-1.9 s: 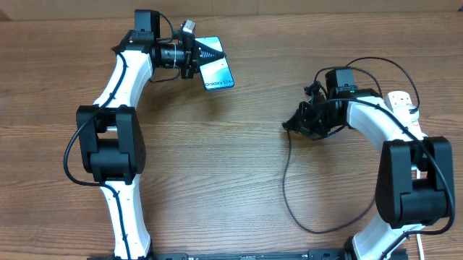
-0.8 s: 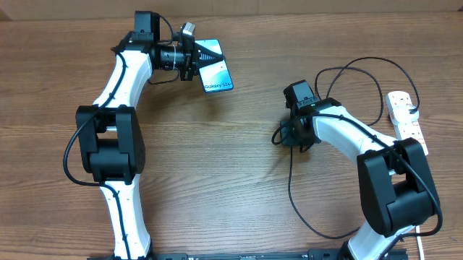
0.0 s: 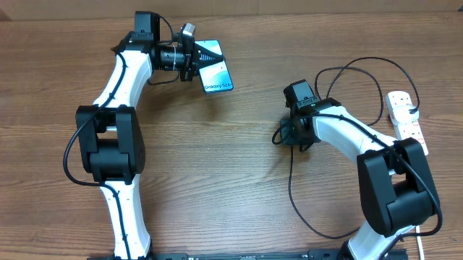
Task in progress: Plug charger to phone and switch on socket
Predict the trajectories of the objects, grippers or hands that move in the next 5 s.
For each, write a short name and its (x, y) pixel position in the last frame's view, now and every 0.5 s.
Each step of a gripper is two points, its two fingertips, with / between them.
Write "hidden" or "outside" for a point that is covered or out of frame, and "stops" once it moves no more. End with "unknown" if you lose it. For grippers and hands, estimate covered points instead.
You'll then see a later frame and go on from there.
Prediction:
Galaxy smartphone with blue screen: (213, 66) (213, 66) (213, 66) (213, 66) (213, 62) (228, 60) (240, 58) (247, 57) (253, 58) stops
black charger cable plug: (292, 134) (290, 134) (290, 134) (289, 134) (278, 128) (261, 119) (253, 109) (251, 100) stops
robot's left gripper: (221, 60)/(221, 60) (221, 61)/(221, 60) (222, 60)/(222, 60) (222, 60)/(222, 60) (223, 55)/(223, 55) (233, 53)/(233, 52) (258, 52)/(258, 52) (259, 50)/(259, 50) (266, 53)/(266, 53) stops
robot's right gripper: (289, 137)/(294, 137) (291, 137)/(291, 137) (290, 137)/(290, 137) (290, 137)/(290, 137) (278, 132)/(278, 132) (257, 119)/(257, 119) (253, 110)/(253, 110) (252, 101)/(252, 101) stops

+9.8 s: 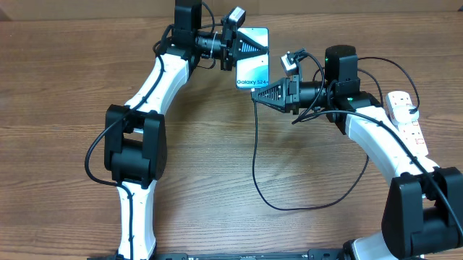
Galaxy smartphone with blue screen: (252, 58) (252, 56) (251, 55) (250, 54) (250, 55) (260, 65) (258, 64) (255, 63) stops
robot's left gripper: (265, 52)/(265, 52) (263, 51)/(263, 50) (263, 50)/(263, 50) (261, 49)/(261, 49) (262, 50)/(262, 50) (273, 60)/(273, 60) (267, 58)/(267, 57) stops
robot's right gripper: (255, 97)/(255, 97) (255, 93)/(255, 93) (255, 90)/(255, 90) (253, 88)/(253, 88) (254, 89)/(254, 89) (257, 77)/(262, 87) (267, 91)/(268, 101) (256, 104)/(257, 108) (256, 102)/(257, 105) (248, 105)/(249, 105) (247, 102)/(247, 102)

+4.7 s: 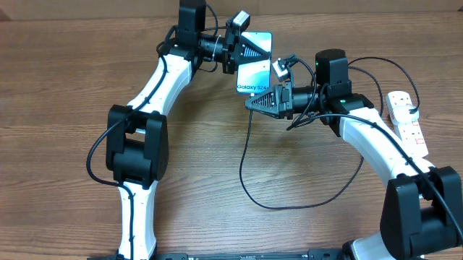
Galaxy smartphone with blue screen: (254, 62) (253, 63) (252, 65) (254, 68) (258, 73) (257, 72) (255, 72) (254, 72) (252, 71) stops
black charger cable plug: (252, 100) (251, 100) (251, 100) (252, 104) (255, 109) (253, 110) (252, 109) (251, 109) (250, 108) stops
robot's left gripper: (268, 58)/(268, 57) (266, 56)/(266, 56) (266, 59)/(266, 59) (265, 63)/(265, 63) (273, 69)/(273, 69) (269, 67)/(269, 67) (268, 67)/(268, 67) (267, 68)/(267, 68) (265, 67)/(265, 67) stops
robot's right gripper: (248, 105)/(248, 105) (247, 101)/(247, 101) (247, 101)/(247, 101) (247, 103)/(248, 104) (255, 89)/(258, 99) (251, 111)/(255, 119) (250, 115)/(250, 115) (250, 113)/(250, 113) (249, 111)/(249, 111) (248, 109)/(248, 109) (247, 107)/(247, 108)

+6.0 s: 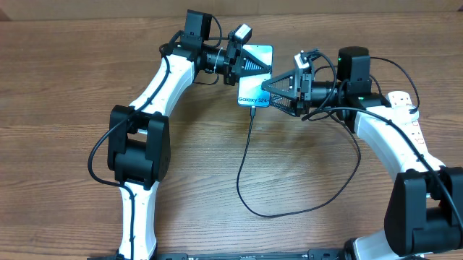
Galaxy smartphone with blue screen: (255, 75) (257, 76) (257, 77) (259, 81) (269, 88) (270, 89) (271, 89) (274, 93) (279, 99) (281, 103) (277, 101)
black charger cable plug: (252, 112) (254, 114) (253, 116) (255, 120) (262, 127) (263, 127) (263, 128) (266, 131) (269, 134) (271, 136) (267, 135)
robot's left gripper: (268, 70)/(268, 70) (269, 71)/(269, 71) (270, 71)/(270, 71) (272, 77)/(272, 77) (281, 84)/(281, 84) (284, 86)/(284, 86) (283, 90)/(285, 81) (273, 86)/(277, 74) (228, 84)/(241, 67) (196, 84)/(215, 67) (177, 87)/(202, 73)
robot's right gripper: (265, 88)/(268, 100) (281, 89)/(284, 100) (288, 97)/(295, 108) (286, 101)/(291, 107) (272, 105)/(275, 107) (273, 96)/(274, 96) (273, 96)/(273, 96) (276, 102)/(276, 102) (283, 105)/(283, 105) (282, 108)/(282, 108) (279, 106)/(279, 106)

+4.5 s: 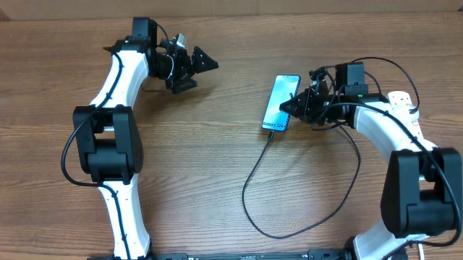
Galaxy smartphone with blue screen: (281, 103) (277, 101) (271, 102) (259, 108) (254, 112) (250, 115) (246, 118) stops
black charger cable plug: (271, 136) (267, 135) (263, 135) (253, 142) (249, 145) (246, 147) stops
robot's left gripper: (196, 84)/(215, 67) (177, 87)/(202, 73) (168, 87)/(194, 75) stops
robot's right gripper: (282, 108)/(282, 108) (279, 106)/(279, 106) (272, 108)/(272, 108) (261, 114)/(261, 114) (251, 118)/(251, 118) (247, 121)/(248, 122) (247, 122)/(252, 123) (247, 121)/(255, 123) (252, 118)/(260, 120) (267, 114)/(277, 116) (307, 81)/(309, 81)

